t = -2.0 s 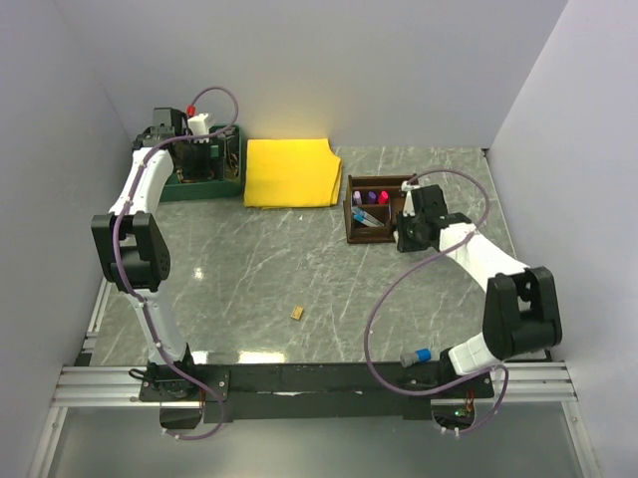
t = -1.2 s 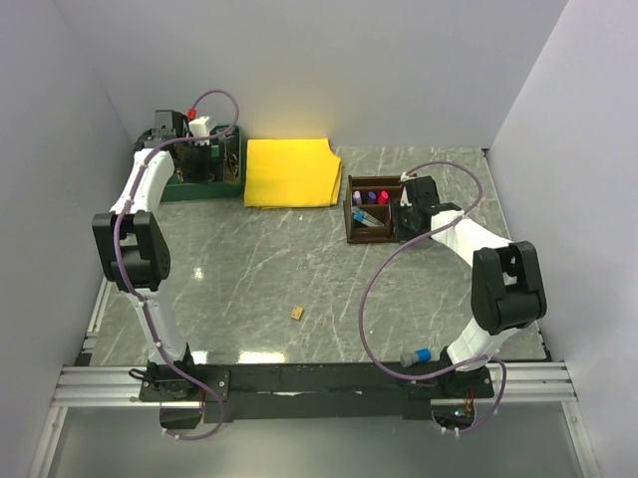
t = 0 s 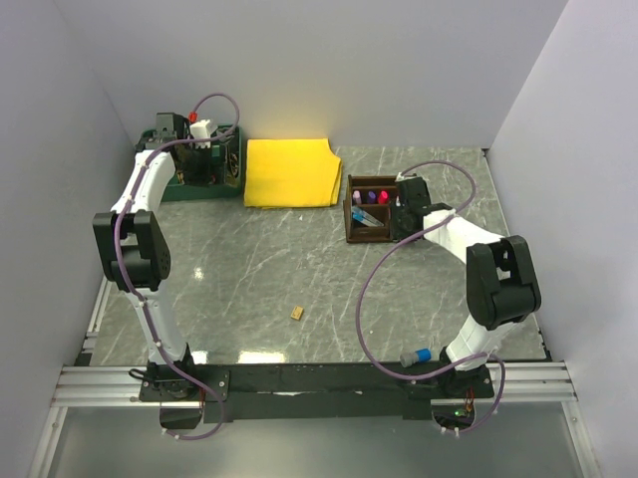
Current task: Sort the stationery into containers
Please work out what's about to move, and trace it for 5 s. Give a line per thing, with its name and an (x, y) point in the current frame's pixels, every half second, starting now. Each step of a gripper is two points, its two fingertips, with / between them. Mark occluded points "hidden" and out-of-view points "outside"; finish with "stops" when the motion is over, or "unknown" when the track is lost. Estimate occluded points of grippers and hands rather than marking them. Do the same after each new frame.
small tan eraser: (297, 313) (297, 313) (297, 313) (297, 313) (297, 313) (297, 313) (297, 313) (297, 313) (300, 309) (326, 274) (382, 240)
robot's left gripper: (210, 185)/(236, 185) (211, 185)/(237, 185) (212, 199)/(238, 198) (207, 210)/(234, 210) (195, 212)/(223, 210) (195, 214)/(223, 211) (195, 216)/(222, 213) (195, 215)/(222, 213) (196, 213)/(223, 210) (210, 174)/(235, 172) (239, 181)/(258, 176)
robot's right gripper: (394, 236)/(404, 235) (384, 234)/(397, 233) (336, 280)/(342, 264) (312, 292)/(297, 276) (313, 307)/(295, 297) (308, 312)/(292, 305) (307, 315)/(294, 309) (303, 314)/(295, 310) (302, 311)/(297, 307) (322, 270)/(323, 264) (385, 244)/(391, 242)

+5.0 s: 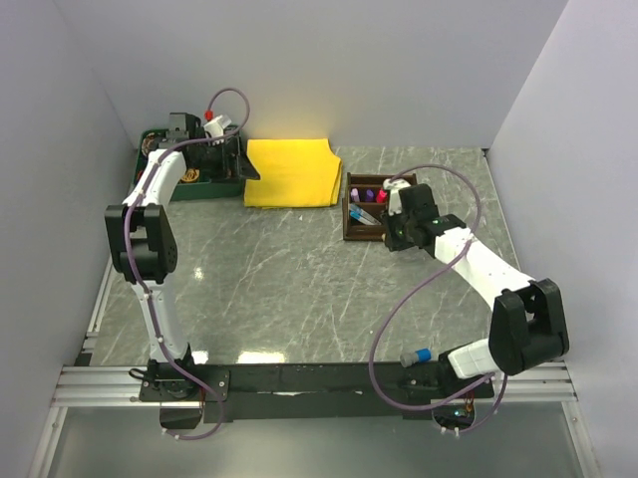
robot's left gripper: (239, 181)/(259, 177) (240, 181)/(259, 177) (239, 181)/(259, 177) (238, 181)/(258, 177) (239, 182)/(259, 178) (244, 183)/(264, 180) (245, 191)/(266, 191) (292, 229)/(311, 242) (283, 222)/(305, 233) (271, 215)/(294, 226) (264, 209)/(287, 218)
robot's right gripper: (387, 243)/(393, 241) (402, 242)/(409, 242) (398, 231)/(404, 231) (391, 229)/(397, 229) (389, 227)/(400, 227) (384, 228)/(402, 228) (401, 293)/(406, 275) (420, 331)/(416, 311) (424, 348)/(412, 330) (418, 362)/(407, 346) (412, 368)/(402, 349)

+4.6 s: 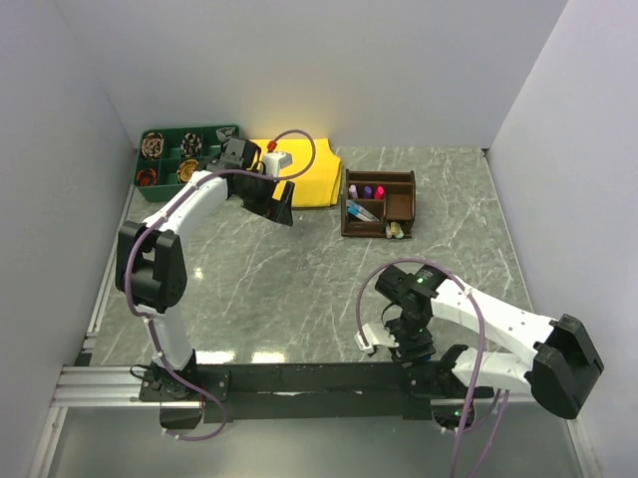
robot's left gripper: (269, 214)/(292, 224) (262, 207)/(285, 216) (253, 198)/(277, 206) (249, 197)/(272, 204) (237, 198)/(261, 204) (231, 199)/(256, 204) (263, 219)/(286, 232) (346, 264)/(360, 291) (373, 321)/(384, 348) (390, 340)/(399, 365) (398, 347)/(407, 371)
robot's right gripper: (416, 363)/(405, 346) (411, 367)/(403, 348) (411, 359)/(404, 340) (411, 365)/(404, 344) (414, 357)/(409, 334) (422, 361)/(414, 338) (407, 332)/(410, 306) (435, 260)/(465, 248) (458, 239)/(492, 242) (451, 253)/(484, 254) (453, 256)/(485, 258)

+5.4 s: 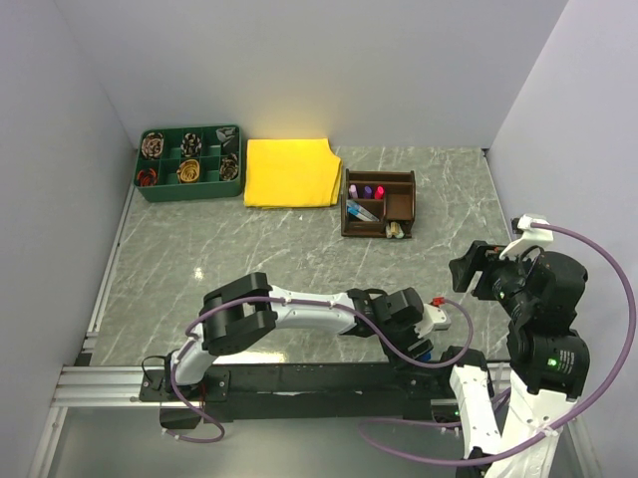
blue glue stick body: (422, 356) (424, 356) (426, 356) (404, 313) (370, 248) (362, 211) (366, 208) (369, 207) (370, 206) (378, 197) (392, 185)
translucent grey cap: hidden hidden hidden hidden (346, 230) (350, 217) (354, 212) (356, 210) (357, 208) (367, 202) (384, 193)
robot's left gripper: (402, 348)/(411, 370) (403, 353)/(409, 368) (410, 356)/(414, 367) (373, 315)/(378, 325) (338, 242)/(343, 253) (353, 205)/(359, 215) (354, 211)/(360, 221) (353, 211)/(360, 220) (355, 212)/(361, 221) (352, 206)/(363, 221) (329, 195)/(351, 218)
robot's right gripper: (453, 259)/(485, 262) (452, 260)/(483, 263) (451, 260)/(482, 263) (439, 259)/(468, 258) (422, 216)/(432, 223) (387, 203)/(400, 209) (368, 197)/(382, 200) (363, 200)/(377, 203) (363, 200)/(373, 203) (365, 200)/(371, 201) (390, 179)/(398, 178)

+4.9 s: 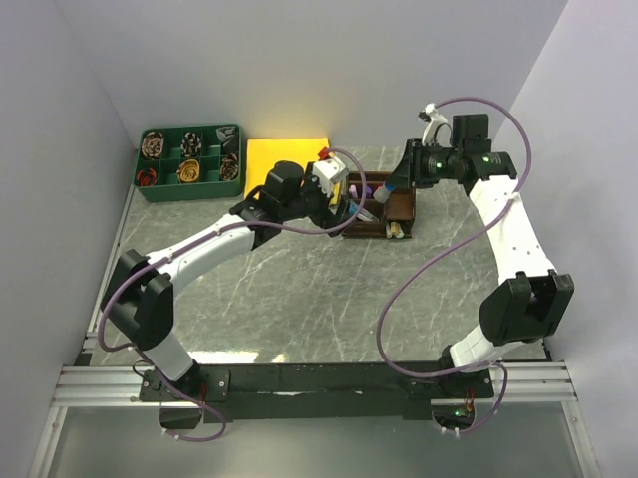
blue glue stick body: (390, 186) (405, 180) hidden hidden hidden (428, 231) (434, 234) (435, 236) (425, 234) (414, 231) (406, 228)
translucent grey cap: (382, 194) (401, 192) (386, 231) (366, 261) hidden hidden hidden hidden hidden (375, 232) (386, 235)
robot's left gripper: (333, 196)/(354, 219) (313, 192)/(336, 213) (308, 190)/(332, 209) (305, 189)/(329, 208) (321, 236)/(326, 266) (354, 257)/(354, 288) (362, 267)/(367, 295) (361, 278)/(363, 288) (350, 262)/(354, 269) (370, 230)/(371, 236) (382, 236)/(384, 241)
robot's right gripper: (387, 182)/(394, 182) (402, 182)/(410, 179) (400, 190)/(408, 186) (399, 201)/(406, 196) (409, 208)/(417, 207) (423, 227)/(430, 228) (434, 228)/(441, 230) (432, 233)/(439, 235) (426, 228)/(432, 231) (415, 222)/(417, 228) (406, 221)/(406, 226)

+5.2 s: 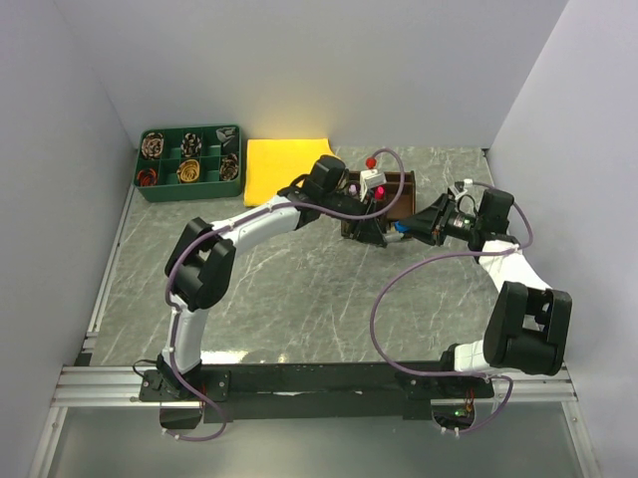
blue glue stick body: (402, 227) (401, 227) (399, 230) (394, 228) (395, 218) (396, 210) (392, 212) (398, 217) (401, 221) stops
translucent grey cap: (391, 237) (391, 236) (387, 233) (383, 229) (375, 226) (359, 230) (286, 262) (283, 226) (292, 217) (293, 220) hidden
robot's left gripper: (385, 239)/(386, 245) (384, 239)/(386, 244) (384, 234)/(386, 239) (387, 232)/(390, 236) (389, 228)/(392, 232) (390, 202)/(397, 220) (364, 192)/(378, 215) (247, 178)/(267, 199) (272, 189)/(282, 214) (289, 197)/(293, 219) (294, 227)/(297, 247)
robot's right gripper: (400, 221)/(400, 227) (399, 222)/(400, 227) (397, 225)/(398, 230) (391, 223)/(394, 228) (391, 216)/(394, 221) (394, 206)/(398, 209) (394, 210)/(398, 213) (396, 214)/(400, 216) (400, 221)/(405, 223) stops

